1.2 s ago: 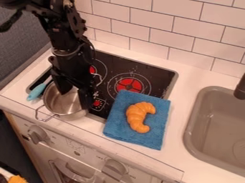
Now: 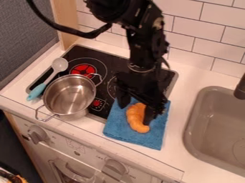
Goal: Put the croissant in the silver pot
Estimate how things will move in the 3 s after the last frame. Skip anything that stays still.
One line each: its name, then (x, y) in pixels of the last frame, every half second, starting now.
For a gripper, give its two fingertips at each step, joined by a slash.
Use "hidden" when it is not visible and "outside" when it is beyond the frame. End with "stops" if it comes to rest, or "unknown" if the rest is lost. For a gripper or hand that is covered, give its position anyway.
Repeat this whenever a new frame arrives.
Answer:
orange croissant: (139, 117) (138, 116) (136, 109) (112, 97) (82, 93) (69, 98) (66, 102)
black robot gripper: (123, 107)/(147, 124) (122, 111)/(143, 124) (121, 107)/(140, 118) (97, 95)/(117, 106) (66, 89)/(87, 99) (51, 87)/(74, 97) (49, 86)/(75, 97)

